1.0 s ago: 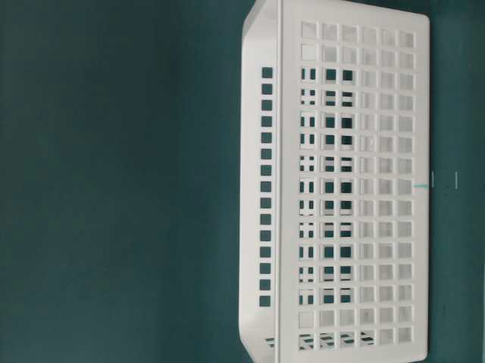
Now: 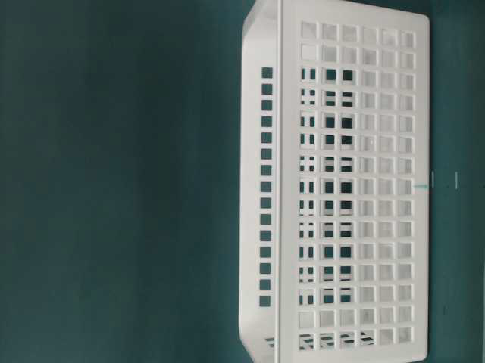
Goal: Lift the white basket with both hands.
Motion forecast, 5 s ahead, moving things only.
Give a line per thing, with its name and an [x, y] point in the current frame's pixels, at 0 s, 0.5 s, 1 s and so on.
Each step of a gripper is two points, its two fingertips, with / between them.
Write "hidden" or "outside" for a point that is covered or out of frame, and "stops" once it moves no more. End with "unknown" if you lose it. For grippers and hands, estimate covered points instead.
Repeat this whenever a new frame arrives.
white plastic basket: [334, 184] [334, 184] [334, 184] [334, 184] [334, 184] [334, 184] [334, 184] [334, 184] [327, 184] [317, 184] [314, 184]
left gripper: outside outside outside outside [207, 337]/[205, 333] [276, 329]/[274, 325] [307, 321]/[305, 317] [323, 336]/[311, 325] [317, 341]/[302, 329] [308, 343]/[291, 331] [305, 345]/[287, 332]
right gripper: outside outside outside [208, 20]/[207, 23] [243, 43]/[241, 46] [290, 53]/[287, 56] [322, 55]/[319, 57] [334, 39]/[321, 49] [327, 37]/[311, 49] [317, 38]/[301, 50] [313, 37]/[297, 48]

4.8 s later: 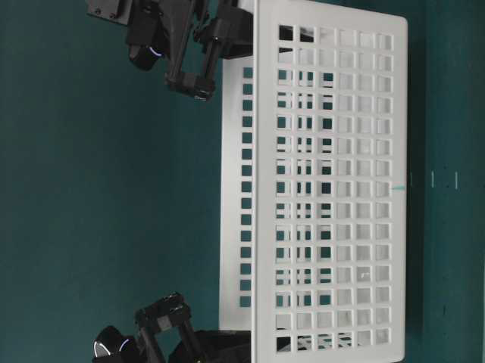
white plastic basket: [314, 185] [315, 183] [325, 182] [348, 183] [367, 185] [379, 185] [388, 186] [391, 186] stops
left gripper: [305, 344]/[286, 331] [305, 346]/[288, 334] [311, 361]/[292, 346] [332, 361]/[308, 357] [354, 361]/[327, 361] [377, 361]/[349, 361] [392, 361]/[364, 361] [396, 361]/[370, 361] [398, 361]/[385, 358] [378, 361]/[371, 356] [350, 361]/[344, 357]
right gripper: [314, 39]/[297, 50] [313, 34]/[296, 46] [319, 14]/[317, 30] [348, 5]/[343, 13] [374, 0]/[364, 2] [397, 0]/[381, 0] [415, 0]/[397, 0] [422, 0]/[404, 0] [418, 0]/[407, 1] [390, 6]/[384, 9] [358, 13]/[353, 17]

